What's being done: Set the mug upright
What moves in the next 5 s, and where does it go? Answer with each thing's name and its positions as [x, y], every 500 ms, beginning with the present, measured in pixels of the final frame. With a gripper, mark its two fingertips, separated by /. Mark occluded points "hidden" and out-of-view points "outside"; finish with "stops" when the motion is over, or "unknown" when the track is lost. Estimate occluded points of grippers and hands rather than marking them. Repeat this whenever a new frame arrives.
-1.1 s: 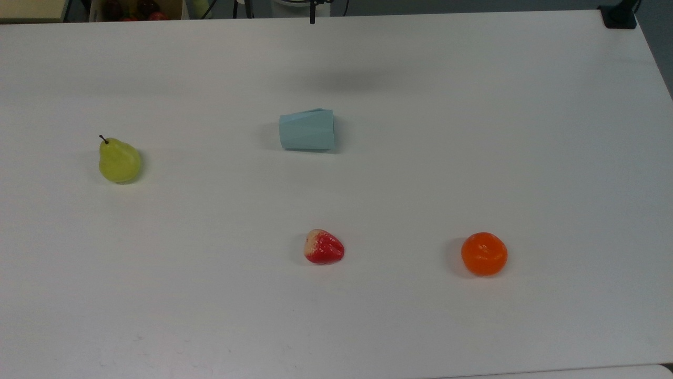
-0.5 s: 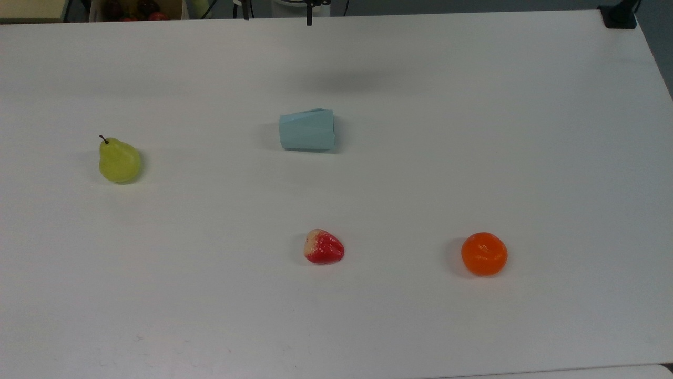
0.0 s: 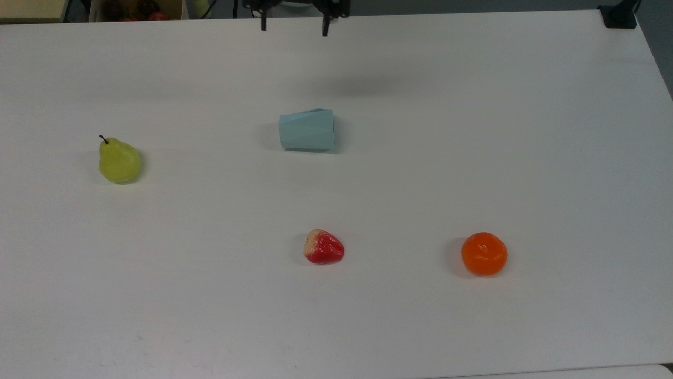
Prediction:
teal faceted mug: [307, 130] [307, 130] [307, 130] [307, 130] [305, 129] [306, 124] [328, 126] [371, 149] stops
gripper: [265, 27]/[320, 32] [310, 62]/[353, 77] [313, 97]/[345, 115] [294, 111]/[323, 128] [293, 118]/[309, 127] [292, 115]/[295, 117] [309, 117]/[314, 118] [355, 153]/[359, 152] [344, 161]/[363, 157] [305, 116]/[355, 109] [237, 30]/[295, 30]

